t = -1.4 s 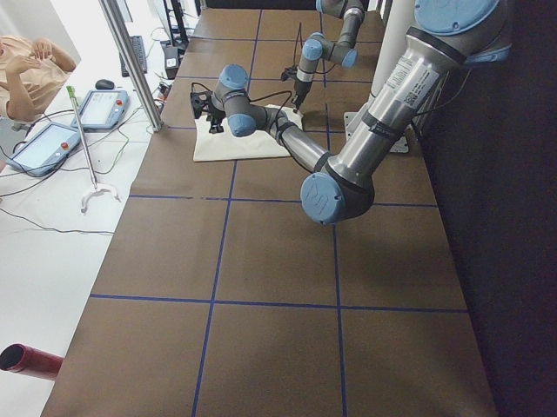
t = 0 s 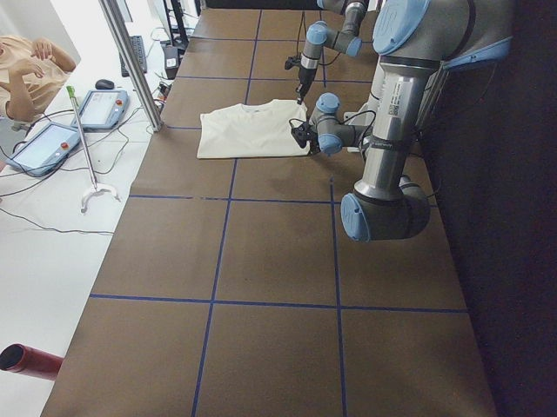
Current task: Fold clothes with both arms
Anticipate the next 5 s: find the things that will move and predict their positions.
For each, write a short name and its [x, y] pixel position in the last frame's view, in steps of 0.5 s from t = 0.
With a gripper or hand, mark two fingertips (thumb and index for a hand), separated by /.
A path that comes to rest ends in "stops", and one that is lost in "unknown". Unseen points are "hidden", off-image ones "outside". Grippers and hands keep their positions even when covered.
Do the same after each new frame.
human hand on the left: [37, 63]/[45, 72] [37, 63]/[45, 71] [37, 63]/[45, 69] [37, 62]/[43, 66] [31, 58]/[38, 57] [26, 54]/[32, 48] [20, 49]/[29, 46] [17, 47]/[24, 45] [16, 50]/[17, 45] [15, 52]/[12, 45] [15, 53]/[12, 46]
robot's left gripper: [309, 153]/[304, 145] [310, 156]/[304, 148] [309, 154]/[307, 152] [312, 142]/[312, 142] [320, 121]/[320, 120] [284, 121]/[284, 121] [250, 129]/[250, 128] [231, 140]/[231, 140] [226, 142]/[225, 137] [240, 148]/[240, 148] [252, 140]/[252, 140]
robot's right gripper: [299, 104]/[300, 104] [299, 104]/[300, 104] [299, 104]/[300, 104] [307, 104]/[307, 103] [318, 94]/[318, 93] [285, 88]/[286, 88] [258, 93]/[259, 93] [246, 104]/[247, 104] stops

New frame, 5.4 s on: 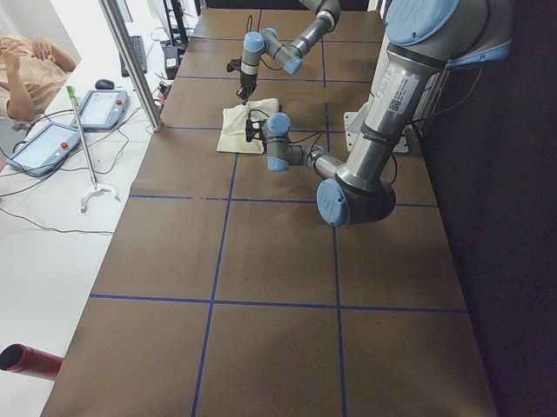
human hand on the left: [15, 53]/[12, 46] [15, 54]/[12, 47] [15, 54]/[11, 48] [15, 55]/[10, 49] [29, 60]/[34, 64] [31, 57]/[37, 57] [28, 52]/[32, 47] [25, 52]/[28, 46] [23, 51]/[26, 45] [21, 51]/[23, 44] [19, 50]/[20, 44]
human hand on the right: [33, 51]/[38, 58] [33, 51]/[38, 58] [33, 51]/[38, 58] [33, 51]/[38, 58] [33, 51]/[38, 58] [33, 52]/[38, 59] [32, 51]/[37, 57] [31, 47]/[34, 51] [29, 47]/[32, 51] [28, 47]/[30, 51] [26, 48]/[27, 51]
robot's left gripper: [264, 138]/[264, 138] [286, 147]/[286, 147] [281, 135]/[281, 135] [264, 136]/[264, 135] [260, 147]/[260, 147] [248, 156]/[248, 156] [213, 200]/[214, 200] [199, 231]/[199, 231] [218, 234]/[218, 234] [222, 249]/[225, 242] [219, 273]/[228, 248]
robot's right gripper: [244, 105]/[245, 105] [244, 105]/[245, 104] [243, 105]/[244, 104] [235, 98]/[242, 91] [232, 83]/[240, 76] [235, 70]/[242, 62] [241, 44]/[243, 36] [252, 25]/[252, 18] [260, 23]/[260, 16] [265, 20]/[265, 13] [268, 19]/[267, 12]

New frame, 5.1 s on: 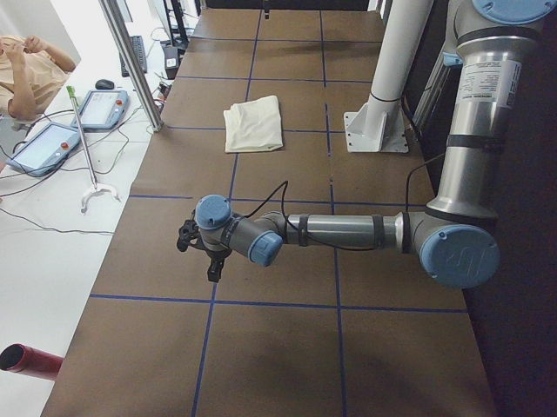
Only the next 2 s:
robot's left gripper: [218, 277]/[226, 250] [211, 281]/[219, 253] [207, 278]/[216, 249] [209, 271]/[218, 241] [208, 266]/[218, 238]

